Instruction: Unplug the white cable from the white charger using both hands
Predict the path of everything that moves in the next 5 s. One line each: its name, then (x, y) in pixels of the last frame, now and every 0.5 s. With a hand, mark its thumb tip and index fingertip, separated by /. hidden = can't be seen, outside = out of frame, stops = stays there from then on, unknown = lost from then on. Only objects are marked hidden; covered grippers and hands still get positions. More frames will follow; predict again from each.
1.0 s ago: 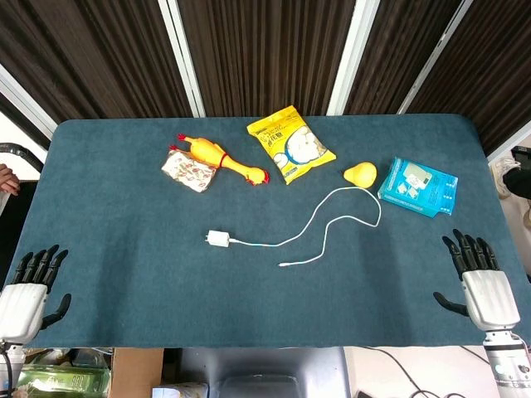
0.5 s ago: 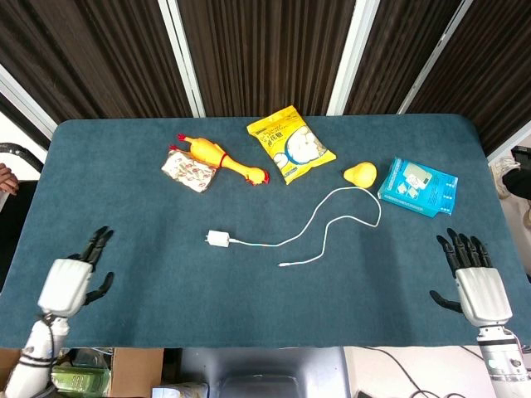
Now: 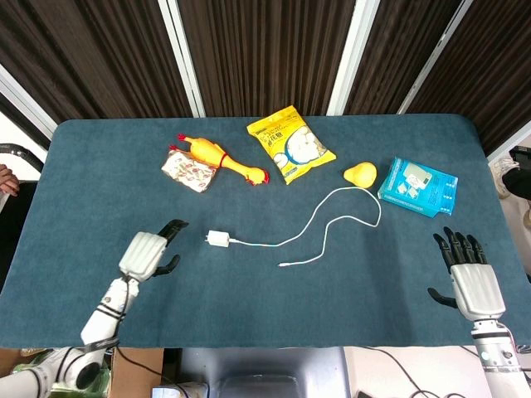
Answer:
white charger: (218, 239) (218, 239) (218, 239) (218, 240) (223, 241) (230, 248) (232, 245) stops
left robot hand: (178, 255)/(187, 223) (203, 251)/(214, 223) (214, 250)/(225, 226) (215, 247)/(221, 232) (220, 248)/(225, 233) (227, 255)/(230, 240) (229, 252)/(233, 235) stops
right robot hand: (429, 289)/(434, 234) (429, 288)/(435, 233) (432, 287)/(439, 232) (433, 287)/(441, 231) (416, 283)/(420, 228) (342, 255)/(335, 216) (279, 250)/(275, 234) (261, 245)/(258, 231) (252, 249)/(250, 237) (250, 248)/(250, 240) (246, 246)/(247, 239)

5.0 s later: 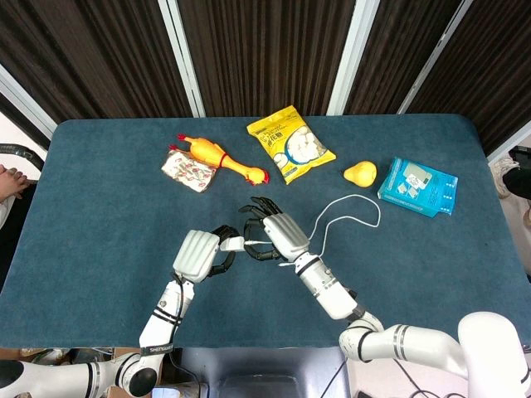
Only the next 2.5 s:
white charger: (233, 245) (235, 244) (232, 244) (209, 250) (201, 253) (202, 254)
left robot hand: (232, 252)/(237, 235) (234, 253)/(237, 234) (230, 252)/(235, 234) (207, 258)/(211, 241) (199, 261)/(206, 241) (183, 258)/(191, 227)
right robot hand: (246, 246)/(247, 239) (248, 243)/(251, 235) (261, 235)/(265, 228) (299, 235)/(301, 228) (317, 241)/(313, 214) (351, 254)/(344, 204)

